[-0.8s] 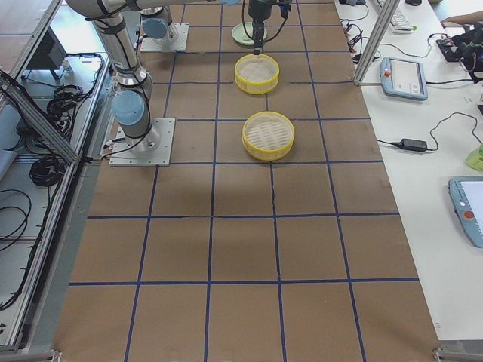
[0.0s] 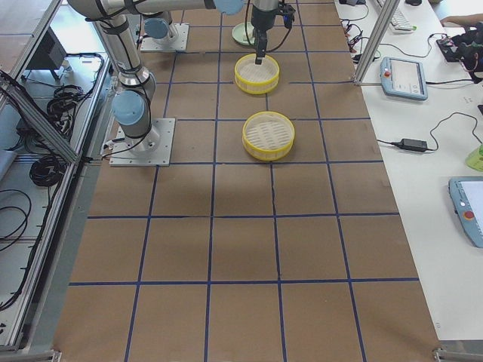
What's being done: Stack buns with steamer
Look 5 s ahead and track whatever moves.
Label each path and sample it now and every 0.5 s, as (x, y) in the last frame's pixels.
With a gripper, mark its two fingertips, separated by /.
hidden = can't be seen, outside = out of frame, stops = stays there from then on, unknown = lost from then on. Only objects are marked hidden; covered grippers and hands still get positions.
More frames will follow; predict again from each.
yellow steamer basket: (268, 136) (268, 136) (267, 136) (266, 136) (265, 136) (266, 124) (268, 111) (269, 98) (269, 86) (267, 71) (264, 62)
right gripper: (258, 64)/(258, 60) (261, 116)/(262, 111) (264, 140)/(265, 135) (267, 148)/(268, 143) (270, 155)/(271, 151) (272, 144)/(272, 140) (274, 130)/(274, 126) (274, 116)/(274, 112) (273, 102)/(273, 98) (269, 86)/(269, 83) (265, 76)/(265, 73)
left gripper: outside (252, 20)/(253, 17) (252, 23)/(252, 20) (251, 27)/(251, 24) (250, 31)/(251, 28) (251, 40)/(252, 37) (253, 50)/(253, 47) (256, 51)/(256, 48) (261, 39)/(261, 36) (259, 34)/(259, 31) (256, 33)/(256, 30)

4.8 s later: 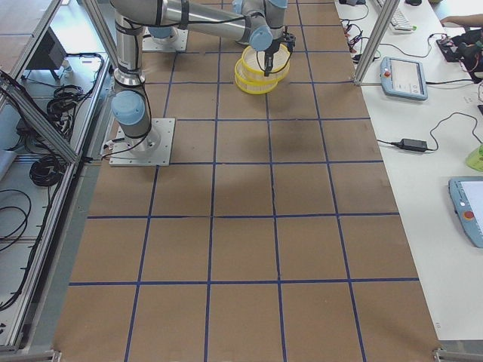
right gripper: (266, 76)/(266, 73) (262, 76)/(262, 73) (259, 76)/(259, 73) (258, 77)/(258, 74) (257, 78)/(257, 75) (258, 79)/(258, 75) (256, 74)/(256, 70) (252, 65)/(252, 60) (248, 55)/(248, 51) (247, 50)/(247, 46) (249, 50)/(249, 46)
left gripper: (257, 32)/(257, 29) (256, 33)/(256, 30) (256, 34)/(256, 31) (255, 39)/(255, 36) (255, 45)/(255, 42) (256, 56)/(256, 53) (257, 59)/(257, 56) (259, 53)/(259, 50) (261, 47)/(261, 44) (258, 38)/(258, 35) (252, 30)/(252, 27)

